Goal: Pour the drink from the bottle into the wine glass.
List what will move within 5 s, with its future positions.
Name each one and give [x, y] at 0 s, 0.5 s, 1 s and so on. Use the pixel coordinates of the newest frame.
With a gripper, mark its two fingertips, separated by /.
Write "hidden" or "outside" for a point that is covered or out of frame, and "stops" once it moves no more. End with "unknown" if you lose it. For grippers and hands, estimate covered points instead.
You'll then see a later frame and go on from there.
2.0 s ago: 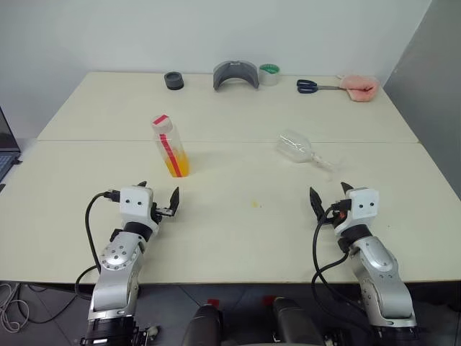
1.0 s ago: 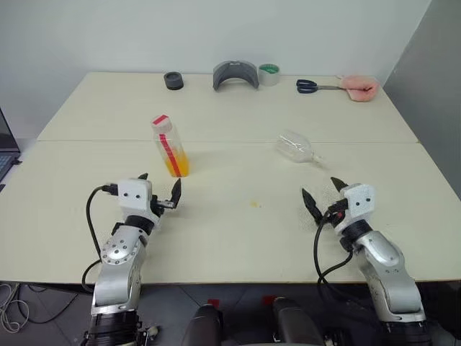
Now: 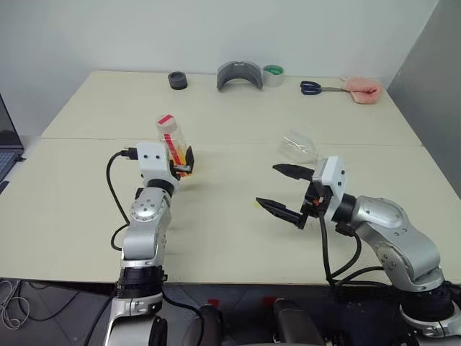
clear bottle with orange drink: [175, 148] [175, 148] [176, 148] [199, 154] [254, 169] [267, 176] [266, 175] [262, 173] [258, 171] stops
bottle cap with red stripe: [166, 123] [166, 123] [168, 123] [194, 128] [256, 142] [273, 150] [271, 149] [266, 147] [262, 144] stops
left gripper: [158, 145]/[190, 146] [159, 134]/[192, 134] [162, 132]/[188, 131] [192, 137]/[207, 139] [253, 153]/[267, 163] [274, 164]/[280, 176] [274, 163]/[279, 175] [271, 161]/[276, 173] [268, 159]/[273, 172] stops
right gripper: [256, 198]/[272, 167] [249, 196]/[264, 164] [248, 196]/[263, 164] [251, 184]/[268, 155] [258, 154]/[282, 131] [247, 150]/[274, 128] [250, 146]/[265, 134] [245, 148]/[266, 132] [240, 151]/[267, 129] [242, 145]/[268, 128] [242, 144]/[257, 130]

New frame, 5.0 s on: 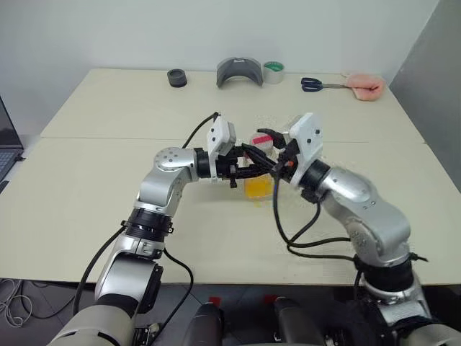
right gripper: [242, 144]/[257, 130] [248, 157]/[264, 131] [243, 148]/[270, 127] [243, 139]/[261, 128] [244, 151]/[253, 135] [243, 159]/[256, 130] [246, 146]/[267, 118] [249, 146]/[271, 119] [254, 149]/[274, 123] [263, 150]/[284, 123] [244, 146]/[267, 119]

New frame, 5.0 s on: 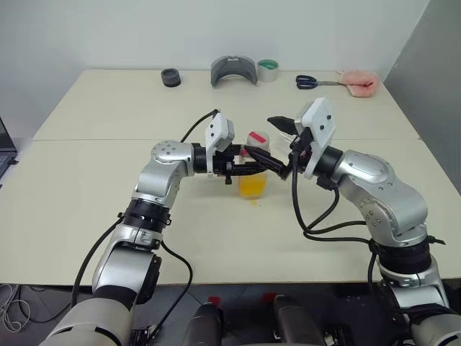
right gripper: [244, 146]/[267, 119] [246, 146]/[269, 120] [249, 147]/[272, 122] [251, 149]/[274, 124] [253, 149]/[275, 124] [254, 149]/[277, 124] [254, 149]/[277, 124] [254, 149]/[275, 122] [249, 150]/[270, 123] [244, 149]/[264, 124] [243, 150]/[259, 129]

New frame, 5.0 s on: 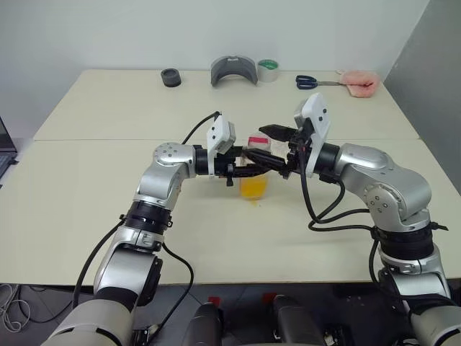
clear bottle with orange drink: [256, 169] [256, 170] [256, 170] [251, 168] [201, 150] [158, 138] [152, 140] stops
bottle cap with red stripe: [259, 143] [260, 145] [287, 162] [339, 210] hidden hidden hidden hidden hidden hidden hidden
left gripper: [267, 156]/[272, 169] [268, 157]/[273, 170] [267, 157]/[272, 169] [263, 154]/[268, 166] [202, 135]/[215, 141] [150, 121]/[169, 124] [145, 128]/[175, 132] [142, 143]/[173, 148] [141, 166]/[171, 170] [154, 181]/[184, 185] [207, 175]/[228, 192]
right gripper: [243, 150]/[259, 129] [245, 150]/[257, 132] [273, 162]/[287, 148] [327, 204]/[349, 198] [267, 186]/[288, 169] [214, 171]/[233, 146] [210, 171]/[229, 145] [215, 182]/[233, 156] [227, 185]/[246, 158] [243, 190]/[262, 165] [303, 170]/[321, 152]

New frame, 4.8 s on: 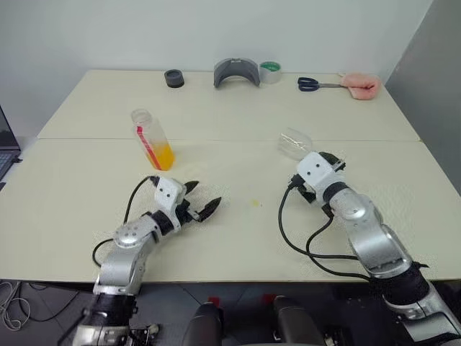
clear bottle with orange drink: [153, 141] [153, 141] [151, 141] [150, 141] [150, 141] [151, 141] [149, 141] [143, 143] stops
clear wine glass: [306, 149] [306, 149] [300, 143] [293, 138] [285, 133] [279, 134] [287, 147] [275, 145] [241, 140] [238, 141] [255, 138]
left gripper: [200, 181]/[222, 197] [219, 165]/[238, 186] [223, 166]/[242, 186] [228, 166]/[247, 187] [229, 170]/[246, 191] [227, 179]/[240, 200] [224, 175]/[238, 197] [206, 162]/[225, 183] [184, 152]/[207, 172] [182, 146]/[206, 166] [186, 145]/[210, 165]
right gripper: [301, 172]/[319, 152] [307, 167]/[323, 152] [302, 159]/[315, 148] [298, 151]/[307, 143] [288, 145]/[295, 141] [276, 146]/[284, 143] [280, 156]/[290, 156] [266, 154]/[278, 154] [234, 148]/[246, 148] [226, 151]/[244, 148] [232, 154]/[251, 149]

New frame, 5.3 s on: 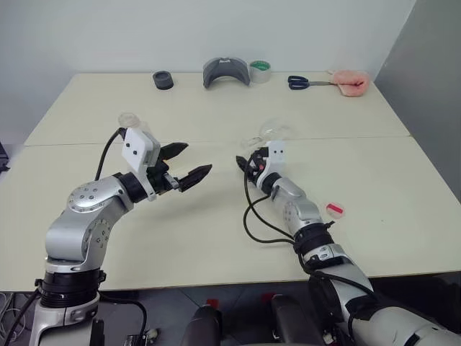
clear wine glass: [267, 135] [272, 140] [273, 149] [267, 165] [262, 181] [259, 187] [259, 187] [259, 187] [269, 146] [277, 127] [279, 137]
left gripper: [189, 144]/[212, 164] [190, 150]/[213, 169] [191, 156]/[213, 176] [197, 168]/[217, 188] [204, 179]/[221, 201] [206, 186]/[220, 211] [203, 194]/[214, 223] [206, 198]/[216, 227] [208, 196]/[219, 224] [208, 189]/[221, 217] [207, 182]/[222, 208]
right gripper: [236, 156]/[256, 149] [247, 159]/[263, 152] [252, 170]/[267, 162] [258, 198]/[271, 182] [263, 226]/[274, 202] [264, 224]/[273, 203] [254, 197]/[260, 190] [248, 192]/[253, 189] [258, 160]/[262, 157] [267, 143]/[273, 141] [270, 150]/[278, 149]

